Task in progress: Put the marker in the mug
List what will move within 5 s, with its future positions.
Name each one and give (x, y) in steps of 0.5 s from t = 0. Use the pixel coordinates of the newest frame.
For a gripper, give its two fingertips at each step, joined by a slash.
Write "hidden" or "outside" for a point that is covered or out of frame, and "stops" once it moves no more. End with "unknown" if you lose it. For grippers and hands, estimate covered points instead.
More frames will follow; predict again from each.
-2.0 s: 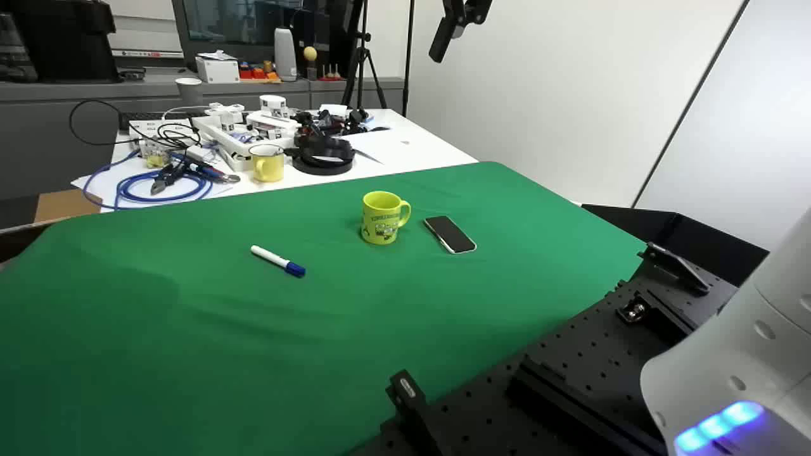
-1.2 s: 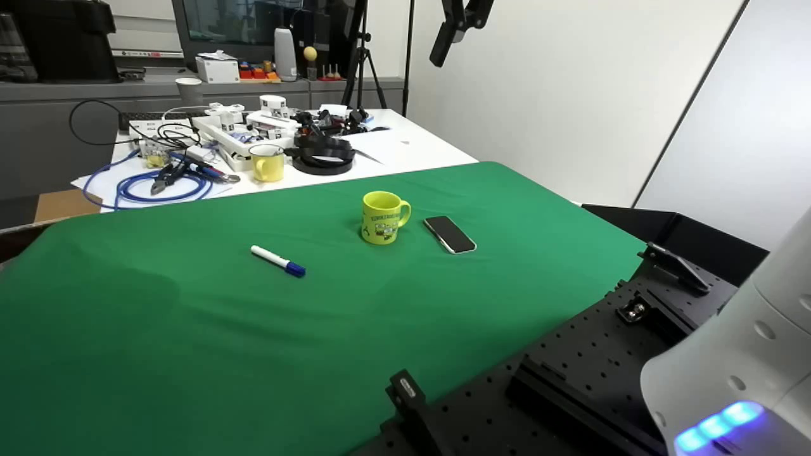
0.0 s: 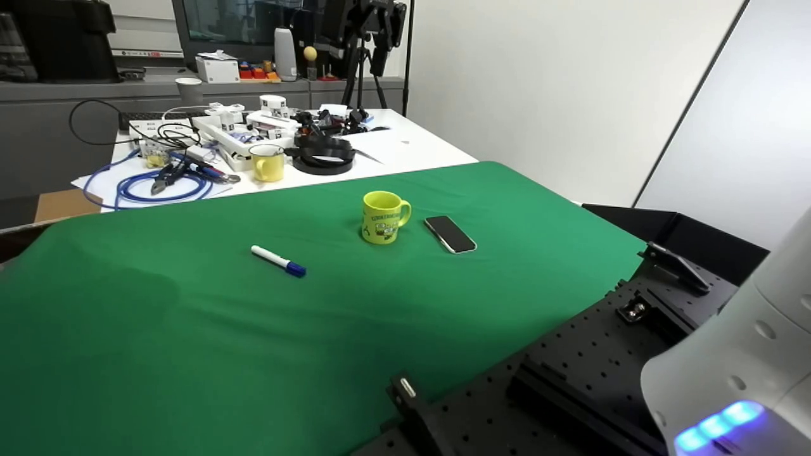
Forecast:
gripper: (374, 73)/(339, 75) (368, 74)/(334, 77) (359, 98)/(329, 107) (323, 155)/(292, 170) (318, 174)/(286, 191) (322, 188)/(291, 206) (314, 218)/(283, 239) (305, 238)/(273, 260) (303, 252)/(272, 274) (295, 264)/(279, 276) (295, 262)/(282, 272)

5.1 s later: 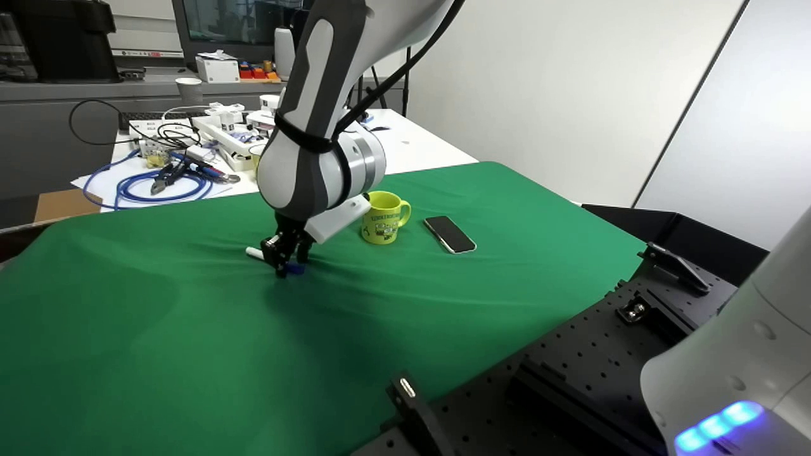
white marker with blue cap: (275, 261) (282, 255) (289, 249) (312, 216) (349, 189) (390, 165) (395, 168) (394, 180) (393, 194) (389, 201) (384, 209)
gripper: (300, 259)/(282, 272) (304, 255)/(293, 264) (307, 253)/(301, 257) (324, 224)/(317, 226) (374, 173)/(367, 173) (401, 163)/(393, 161) (403, 167)/(395, 163) (389, 171)/(383, 166) (395, 186)/(389, 181) (398, 195)/(383, 181) (389, 150)/(358, 121)

